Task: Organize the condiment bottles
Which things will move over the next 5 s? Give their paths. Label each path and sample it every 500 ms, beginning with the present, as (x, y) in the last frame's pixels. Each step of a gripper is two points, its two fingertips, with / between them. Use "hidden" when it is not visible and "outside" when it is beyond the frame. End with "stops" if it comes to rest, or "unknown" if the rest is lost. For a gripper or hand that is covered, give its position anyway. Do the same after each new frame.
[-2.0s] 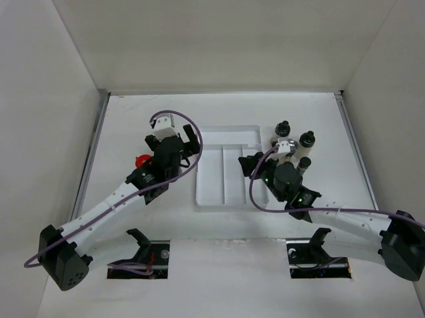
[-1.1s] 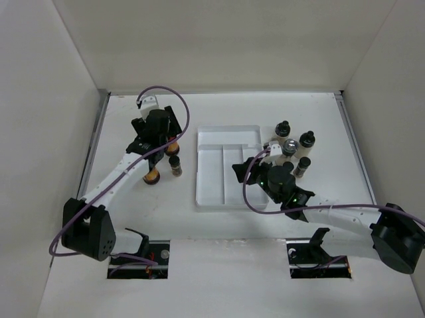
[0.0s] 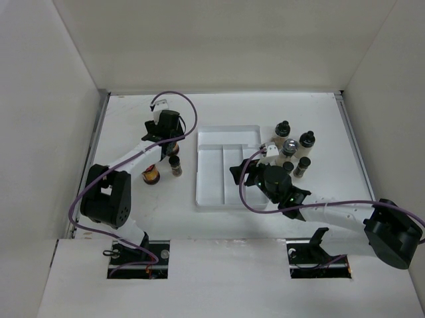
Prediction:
red-lidded sauce jar: (170, 142) (178, 133) (213, 120) (211, 129) (209, 131) (209, 131) (209, 131) (209, 131) (209, 131) (209, 131) hidden
robot's left gripper: (159, 137)/(176, 133) (163, 120)/(180, 116) (203, 111)/(220, 111) (203, 123)/(219, 123) (196, 118)/(219, 117) (143, 132)/(167, 122) (131, 167)/(154, 155) (136, 168)/(158, 157) (138, 169)/(154, 161) (141, 133)/(160, 124) (214, 104)/(234, 103)
robot's right gripper: (230, 168)/(244, 165) (233, 165)/(247, 162) (241, 159)/(255, 159) (241, 159)/(256, 159) (241, 159)/(257, 159) (244, 161)/(251, 162) (239, 162)/(253, 162) (238, 163)/(252, 163) (239, 162)/(253, 162) (246, 156)/(262, 158) (251, 155)/(266, 157)

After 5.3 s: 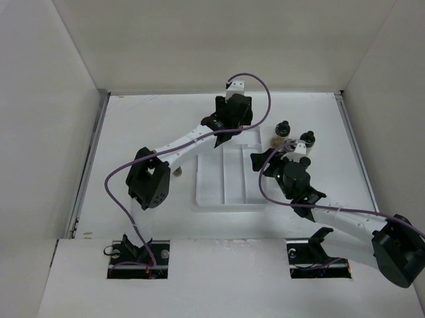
red-lidded sauce jar with tab: (236, 119) (233, 122) (231, 128) stops
small black-capped spice bottle: (175, 166) (175, 166) (175, 166) (175, 166) (175, 166) (175, 166) (175, 166) hidden hidden hidden (209, 150)
robot's left gripper: (227, 113)/(245, 114) (226, 116)/(243, 116) (223, 124)/(239, 125) (223, 115)/(246, 115) (175, 133)/(191, 129) (160, 161)/(180, 156) (168, 160)/(179, 158) (184, 137)/(195, 135) (203, 142)/(214, 142) (204, 144)/(215, 144) (198, 141)/(221, 140)
robot's right gripper: (252, 154)/(267, 156) (251, 155)/(267, 157) (251, 155)/(267, 158) (251, 155)/(267, 158) (254, 155)/(264, 156) (251, 158)/(264, 160) (250, 157)/(263, 159) (249, 158)/(263, 160) (249, 158)/(263, 160) (249, 158)/(263, 160) (248, 159)/(257, 159)

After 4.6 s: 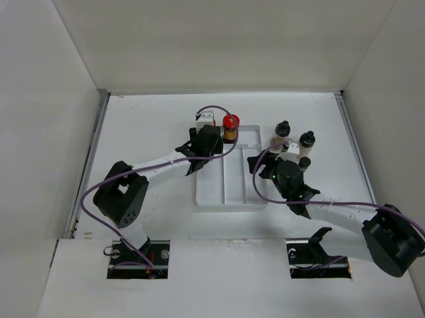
grey-topped grinder jar: (286, 152) (286, 152) (286, 152) (286, 152) (286, 152) (286, 152) (276, 135) (263, 132) (251, 129) stops
robot's left gripper: (203, 144)/(217, 144) (196, 138)/(220, 137) (174, 157)/(182, 155) (171, 166)/(179, 163) stops
robot's right gripper: (248, 158)/(263, 160) (248, 160)/(253, 160) (274, 131)/(281, 133) (280, 141)/(302, 146) (280, 148)/(300, 151) (282, 142)/(298, 145) (273, 121)/(290, 122) (255, 114)/(271, 115) (247, 118)/(262, 118) (250, 110)/(267, 111) (276, 118)/(295, 123)

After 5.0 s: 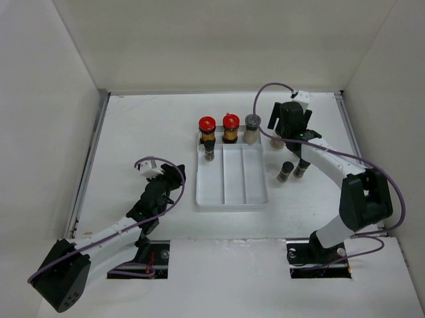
black-capped bottle of tan seasoning: (280, 134) (281, 132) (272, 132) (243, 141) (233, 148) stops
black-capped bottle of white seasoning: hidden hidden hidden (304, 144) (304, 144) (304, 144) (304, 144) (303, 142) (297, 130) (261, 141) (255, 149)
robot's right gripper: (275, 120)/(295, 124) (276, 128)/(290, 131) (273, 118)/(289, 120) (234, 141)/(249, 139) (226, 145)/(245, 143) (289, 126)/(297, 129) (298, 136)/(316, 145) (301, 137)/(314, 142) (294, 119)/(310, 125) (251, 138)/(267, 138) (249, 145)/(264, 144)

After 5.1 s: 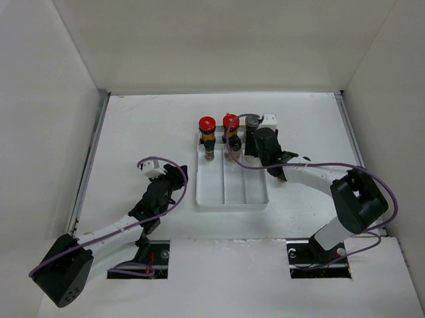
small black-capped spice bottle: (286, 172) (286, 172) (286, 172) (286, 171) (274, 167) (241, 159) (234, 165) stops
robot's right gripper: (249, 143)/(264, 143) (267, 132)/(277, 134) (280, 164)/(298, 168) (283, 161)/(297, 165) (283, 155)/(294, 158) (235, 149)/(246, 148) (228, 157)/(239, 155) (233, 152)/(250, 150) (298, 148)/(316, 156) (301, 155)/(313, 160) (299, 152)/(310, 156)

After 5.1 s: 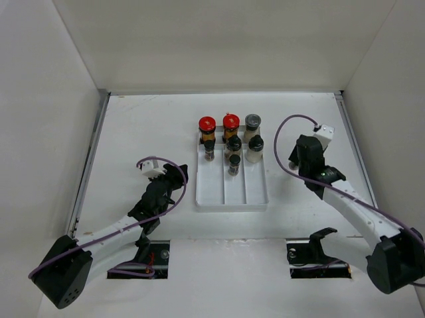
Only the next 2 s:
small black-capped spice bottle: (296, 160) (262, 162) (253, 166) stops
robot's right gripper: (296, 150)/(307, 154) (254, 156)/(265, 156) (249, 158)/(260, 158) (249, 145)/(271, 146) (287, 145)/(306, 156)

